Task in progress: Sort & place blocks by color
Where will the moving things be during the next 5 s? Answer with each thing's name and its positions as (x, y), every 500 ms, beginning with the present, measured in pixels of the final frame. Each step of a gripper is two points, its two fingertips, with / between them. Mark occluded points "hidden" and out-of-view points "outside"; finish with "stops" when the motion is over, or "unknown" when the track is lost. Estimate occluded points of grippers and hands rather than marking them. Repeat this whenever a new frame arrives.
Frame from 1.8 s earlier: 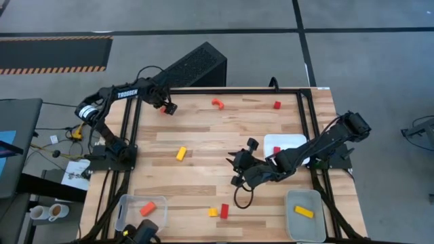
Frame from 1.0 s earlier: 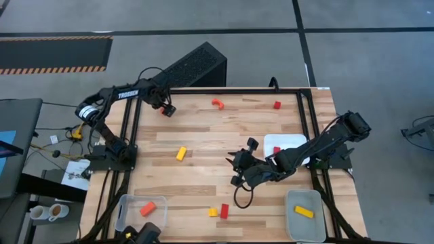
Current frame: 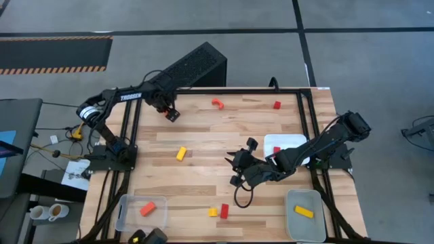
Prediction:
orange cube: (167, 113) hidden hidden hidden hidden (178, 125) hidden hidden (153, 201) (153, 205) (153, 210)
robot's left gripper: (165, 110)/(172, 116) (174, 118)/(179, 126) (176, 120)/(182, 128) (175, 124)/(178, 128) (173, 122)/(180, 130) (178, 119)/(185, 127) (178, 122)/(180, 125) (176, 141)/(178, 145) (163, 191)/(163, 195) (152, 208)/(153, 214) (155, 210)/(156, 219)

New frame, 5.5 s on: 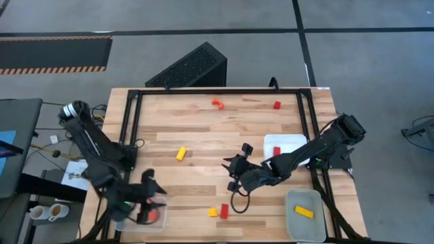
robot's left gripper: (168, 194)/(167, 204) (177, 178)/(176, 186) (186, 165)/(185, 173) (187, 161)/(186, 169) stops
robot's right gripper: (222, 163)/(224, 158) (217, 146)/(220, 142) (223, 127)/(226, 123) (255, 108)/(259, 106) (264, 102)/(268, 101) (271, 106)/(276, 105) (277, 102)/(282, 101) (273, 104)/(286, 104) (273, 107)/(285, 108) (270, 102)/(283, 104) (272, 103)/(282, 105)

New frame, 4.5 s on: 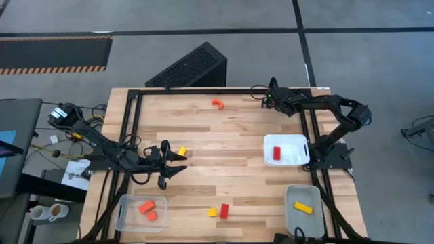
robot's right gripper: (270, 102)/(283, 104) (272, 103)/(282, 105) (275, 103)/(279, 104) (264, 111)/(268, 110) (264, 138)/(267, 135) (275, 148)/(280, 144) (269, 150)/(276, 145) (233, 171)/(234, 160) (220, 186)/(221, 174) (221, 201)/(218, 191) (229, 207)/(223, 199)

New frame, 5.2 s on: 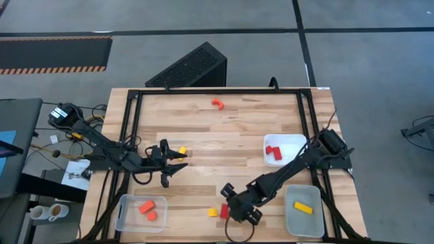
robot's right gripper: (235, 214)/(228, 206) (230, 212)/(222, 206) (225, 214)/(217, 207) (224, 214)/(217, 208) (211, 212)/(206, 202) (212, 218)/(207, 206) (215, 220)/(210, 209) (215, 221)/(212, 209) (213, 212)/(211, 207) (224, 200)/(222, 195) (246, 189)/(245, 184)

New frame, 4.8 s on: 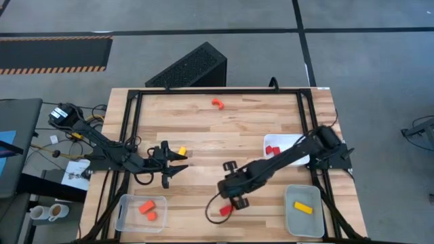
yellow triangular block: hidden (273, 190) hidden hidden hidden (302, 199) stops
robot's right gripper: (229, 191)/(228, 186) (274, 194)/(274, 188) (297, 203)/(297, 196) (301, 208)/(303, 197) (261, 197)/(262, 188) (238, 196)/(237, 188) (232, 199)/(230, 192) (230, 198)/(228, 191) (228, 199)/(226, 191) (224, 204)/(221, 197) (222, 206)/(219, 198)

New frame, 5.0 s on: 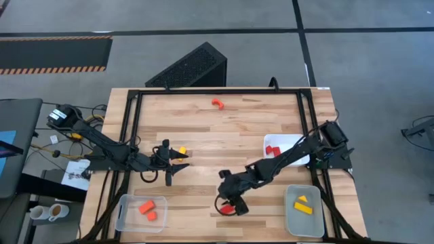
red rectangular block: (227, 209) (227, 210) (226, 209) (225, 207) hidden hidden hidden hidden (237, 166) (256, 152) (285, 140)
robot's right gripper: (222, 206)/(219, 198) (224, 214)/(218, 202) (223, 214)/(216, 202) (220, 206)/(214, 195) (215, 203)/(209, 191) (220, 214)/(212, 203) (233, 215)/(227, 203) (230, 206)/(227, 197) (233, 188)/(231, 182) (256, 156)/(258, 151) (284, 143)/(289, 139)

